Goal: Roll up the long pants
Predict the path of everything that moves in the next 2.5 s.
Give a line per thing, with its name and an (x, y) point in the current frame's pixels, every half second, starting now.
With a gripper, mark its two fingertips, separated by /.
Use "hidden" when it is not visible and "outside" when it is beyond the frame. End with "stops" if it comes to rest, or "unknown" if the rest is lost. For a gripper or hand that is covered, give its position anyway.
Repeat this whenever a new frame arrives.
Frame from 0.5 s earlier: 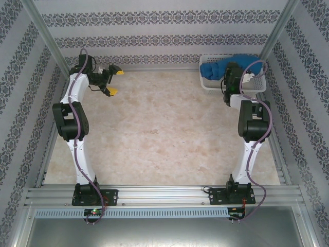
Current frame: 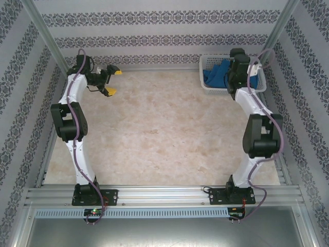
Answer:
robot's left gripper: (116, 90)/(121, 74) (107, 93)/(115, 80) (89, 117)/(105, 113) (99, 117)/(114, 117) (101, 115)/(117, 116) (103, 117)/(120, 119)
robot's right gripper: (237, 52)/(235, 70) (218, 66)/(237, 73) (215, 112)/(234, 112) stops

